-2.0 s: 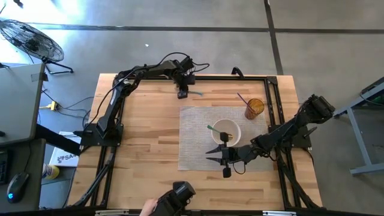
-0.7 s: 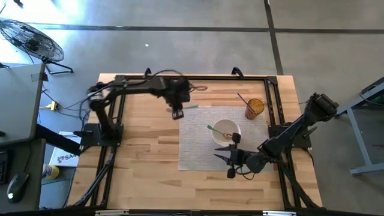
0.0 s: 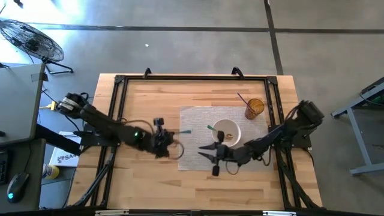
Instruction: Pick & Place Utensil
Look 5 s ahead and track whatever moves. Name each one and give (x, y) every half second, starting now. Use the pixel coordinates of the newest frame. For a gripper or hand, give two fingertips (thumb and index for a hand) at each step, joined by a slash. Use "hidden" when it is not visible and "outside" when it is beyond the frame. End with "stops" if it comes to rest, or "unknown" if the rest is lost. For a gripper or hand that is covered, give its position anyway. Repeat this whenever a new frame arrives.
fork with light blue handle: (175, 133) (178, 141) (180, 145) (175, 141) (176, 141) (177, 141) (178, 142) (179, 143) (197, 142) (214, 141) (231, 135)
robot's left gripper: (174, 132)/(174, 132) (171, 143)/(171, 143) (172, 143)/(172, 143) (174, 140)/(174, 140) (173, 140)/(173, 141) (173, 140)/(173, 141) (174, 140)/(174, 141) (174, 141)/(174, 145) (164, 150)/(164, 157) (162, 155)/(161, 162) (161, 156)/(161, 162)
robot's right gripper: (199, 153)/(199, 149) (190, 147)/(192, 143) (186, 147)/(187, 144) (187, 145)/(188, 143) (187, 142)/(188, 140) (186, 143)/(188, 140) (186, 142)/(187, 141) (187, 142)/(187, 142) (201, 141)/(201, 141) (227, 141)/(227, 140) (245, 131)/(245, 131)

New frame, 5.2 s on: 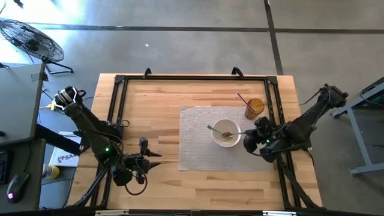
robot's left gripper: (162, 156)/(161, 162) (162, 156)/(161, 162) (162, 156)/(161, 163) (162, 156)/(161, 163) (162, 156)/(161, 163) (162, 156)/(161, 163) (162, 156)/(161, 163) (162, 159)/(162, 166) (173, 164)/(172, 171) (176, 154)/(175, 161) (172, 148)/(171, 155)
robot's right gripper: (246, 131)/(246, 131) (245, 129)/(245, 129) (241, 129)/(241, 129) (240, 128)/(240, 128) (240, 130)/(241, 130) (241, 131)/(242, 130) (233, 126)/(234, 125) (220, 128)/(220, 128) (213, 141)/(213, 141) (213, 144)/(213, 144) (217, 141)/(217, 141)

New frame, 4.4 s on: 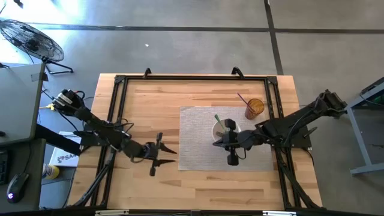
robot's left gripper: (177, 155)/(176, 162) (173, 150)/(172, 156) (164, 142)/(163, 149) (162, 140)/(161, 147) (162, 141)/(161, 147) (162, 144)/(161, 151) (167, 124)/(167, 127) (152, 117)/(152, 117) (152, 124)/(152, 124) stops
robot's right gripper: (213, 145)/(213, 145) (216, 141)/(216, 140) (222, 141)/(222, 141) (249, 127)/(249, 126) (246, 126)/(246, 126) (242, 125)/(242, 125) stops

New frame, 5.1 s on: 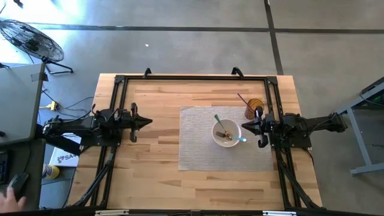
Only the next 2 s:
human hand: (25, 197)/(10, 188) (28, 193)/(14, 183) (31, 188)/(17, 178) stops

